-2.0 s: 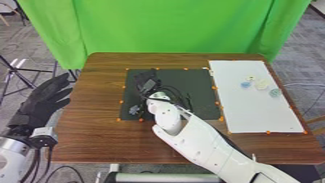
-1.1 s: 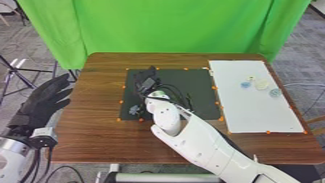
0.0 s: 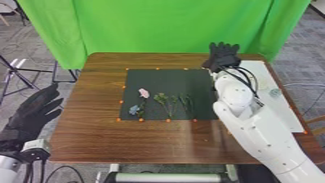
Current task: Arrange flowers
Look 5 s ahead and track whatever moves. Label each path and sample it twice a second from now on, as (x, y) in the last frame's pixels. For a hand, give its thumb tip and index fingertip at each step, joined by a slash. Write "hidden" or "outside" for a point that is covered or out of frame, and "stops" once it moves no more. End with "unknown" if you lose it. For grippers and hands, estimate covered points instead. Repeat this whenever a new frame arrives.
pale teal flower head: (275, 93) hidden hidden hidden (167, 76) hidden hidden hidden hidden (154, 85) (154, 85)
right hand: (203, 66)/(212, 44) (259, 90)/(274, 73) (267, 100)/(275, 90) (226, 91)/(230, 82) (185, 83)/(185, 74) (164, 84)/(161, 76) (159, 90)/(157, 82) (158, 93)/(156, 84) (157, 94)/(155, 82) (163, 95)/(157, 78) (157, 94)/(155, 79)

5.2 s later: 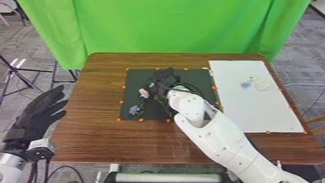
pale teal flower head: (154, 85) hidden hidden (159, 91) stops
left hand: (39, 110)/(63, 85) (39, 110)/(64, 85) (40, 110)/(64, 85) (40, 110)/(64, 86) (39, 111)/(64, 86) (39, 111)/(64, 87) (37, 113)/(62, 88) (35, 114)/(59, 89) stops
right hand: (153, 94)/(154, 79) (155, 92)/(153, 83) (157, 93)/(156, 84) (157, 93)/(156, 85) (157, 94)/(156, 85) (157, 92)/(157, 79) (178, 86)/(179, 68) (219, 84)/(227, 67) (241, 88)/(249, 75) (234, 86)/(238, 77) (203, 83)/(204, 74)

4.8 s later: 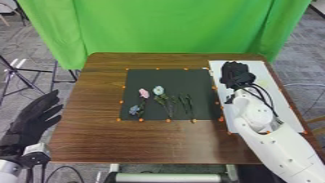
small blue flower head: hidden (172, 79) (168, 88) hidden hidden hidden hidden (172, 95) stops
large cream flower head: (262, 85) (262, 85) (262, 85) (262, 85) (262, 85) (262, 85) (262, 85) (257, 84) (236, 81) (216, 78) (201, 78)
right hand: (222, 82)/(224, 73) (174, 83)/(172, 75) (170, 92)/(168, 84) (171, 95)/(168, 87) (171, 97)/(169, 89) (185, 93)/(187, 83) (209, 87)/(215, 73) (226, 82)/(236, 66) (221, 83)/(227, 69) (215, 83)/(217, 72) (206, 85)/(206, 74)

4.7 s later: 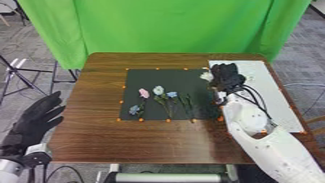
large cream flower head: (207, 77) (196, 80) (187, 82) (184, 84) (184, 85) (185, 86) stops
right hand: (213, 83)/(213, 73) (202, 86)/(201, 75) (192, 89)/(190, 78) (190, 91)/(187, 80) (190, 91)/(187, 80) (191, 92)/(189, 81) (191, 94)/(190, 80) (202, 92)/(206, 76) (232, 85)/(240, 69) (241, 85)/(247, 72) (236, 87)/(239, 78)

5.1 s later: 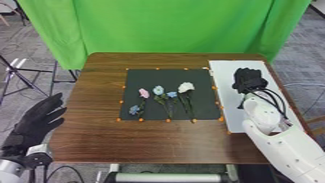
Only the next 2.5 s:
right hand: (235, 87)/(237, 79) (212, 97)/(210, 89) (201, 102)/(198, 94) (199, 105)/(194, 97) (208, 109)/(202, 89) (221, 114)/(212, 79)

